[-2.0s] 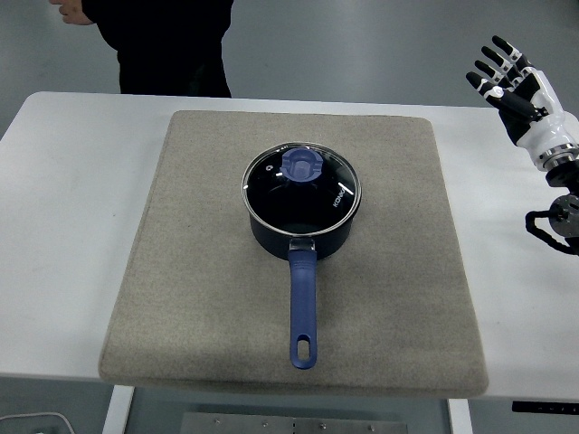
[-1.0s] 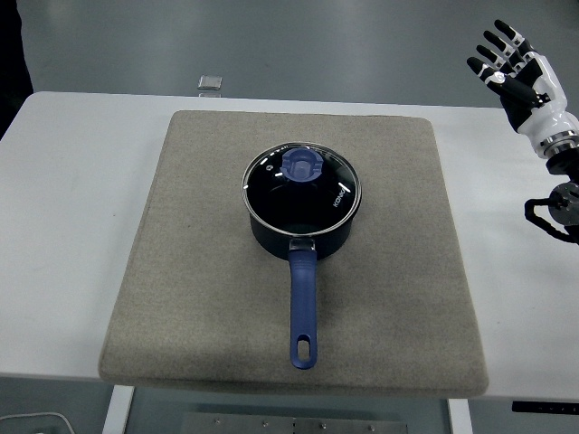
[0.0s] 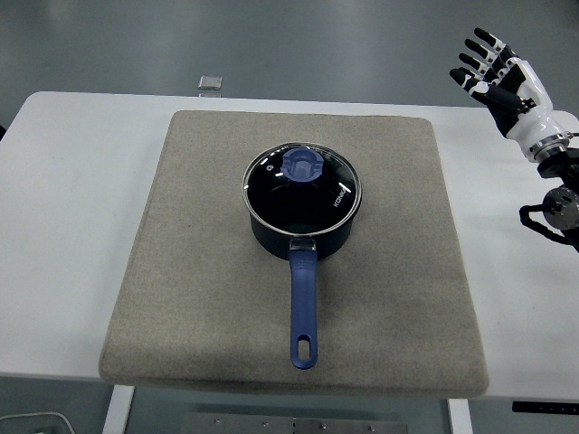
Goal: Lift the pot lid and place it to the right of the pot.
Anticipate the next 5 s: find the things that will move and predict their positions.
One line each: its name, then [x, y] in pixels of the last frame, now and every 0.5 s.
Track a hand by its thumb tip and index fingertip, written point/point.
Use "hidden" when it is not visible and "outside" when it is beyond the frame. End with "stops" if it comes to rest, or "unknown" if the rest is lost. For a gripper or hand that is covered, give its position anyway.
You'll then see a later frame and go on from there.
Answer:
right white and black robot hand: [451, 72]/[460, 55] [431, 85]/[439, 71] [409, 94]/[409, 59] [357, 136]/[318, 73] [337, 152]/[267, 93] [333, 168]/[255, 129] [328, 170]/[245, 147] [335, 173]/[253, 159] [331, 175]/[252, 161] [332, 177]/[255, 162] [333, 180]/[261, 166]
human hand on the left: outside outside outside outside outside outside [79, 30]/[89, 34] [86, 42]/[94, 46] stops

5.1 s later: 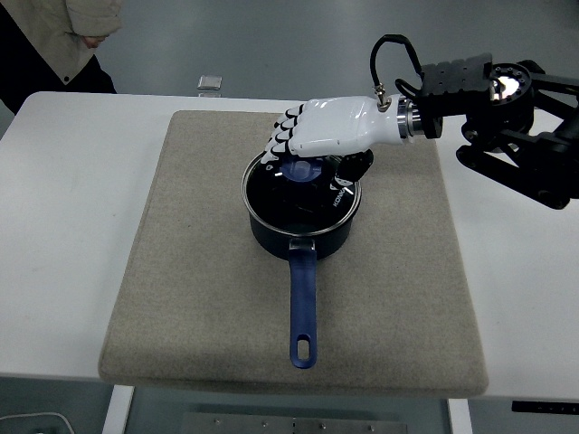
glass lid with blue knob: [301, 188] [301, 188] [300, 186] [298, 187] [298, 185] [298, 179] [318, 147] [352, 116] [393, 96] [443, 92] [451, 116]
right white and black robot hand: [333, 181]/[261, 166] [332, 179]/[263, 167] [329, 178]/[266, 173] [326, 178]/[265, 176] [325, 175]/[267, 173] [323, 168]/[266, 165] [330, 142]/[288, 135] [361, 112]/[324, 103] [400, 93]/[366, 81] [449, 90]/[417, 76] [457, 113]/[427, 99]

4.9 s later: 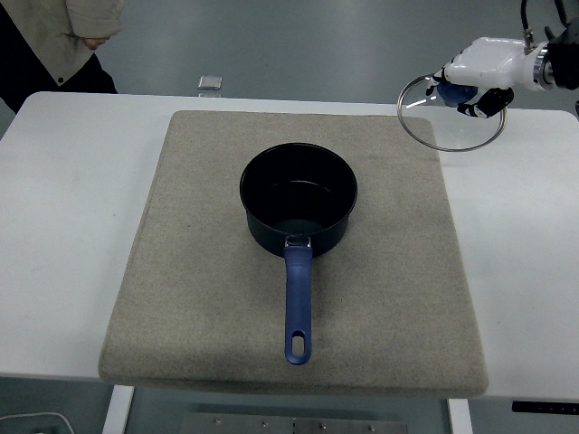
glass lid with blue knob: [451, 110] [449, 135] [451, 155] [448, 175] [436, 186] [429, 185] [423, 186] [423, 185] [421, 188] [421, 192] [421, 193]
right white and black robot hand: [458, 108]/[427, 94] [456, 132]/[425, 117] [458, 152]/[428, 137] [455, 172]/[425, 157] [444, 182]/[414, 167] [437, 182]/[407, 167] [433, 183]/[402, 168] [432, 182]/[402, 167] [430, 185]/[399, 170] [438, 199]/[398, 169] [444, 193]/[400, 161]
human hand on the left: [86, 46]/[94, 49] [71, 56]/[79, 59] outside [15, 385]/[9, 394] [45, 417]/[35, 424] [30, 426]/[21, 432] outside [38, 425]/[22, 432] [62, 413]/[53, 430] outside outside

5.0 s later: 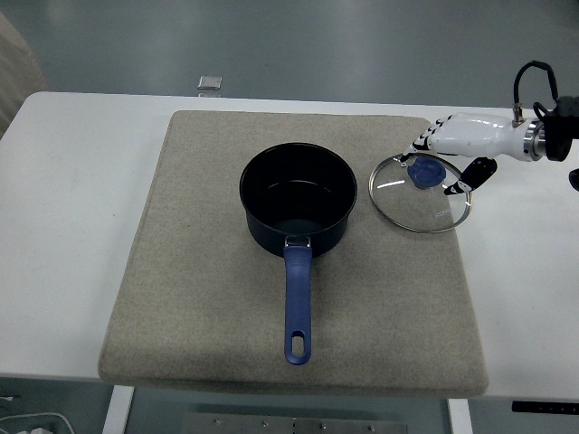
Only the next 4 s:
right white and black robot hand: [444, 193]/[400, 161] [440, 162]/[393, 126] [408, 101]/[374, 43] [385, 52]/[369, 0] [399, 25]/[403, 0] [400, 19]/[409, 0] [414, 19]/[424, 0] [426, 28]/[443, 13] [444, 25]/[464, 15]
human hand on the left: outside [40, 410]/[25, 420] [45, 419]/[32, 428] [41, 428]/[29, 432] outside outside outside outside outside

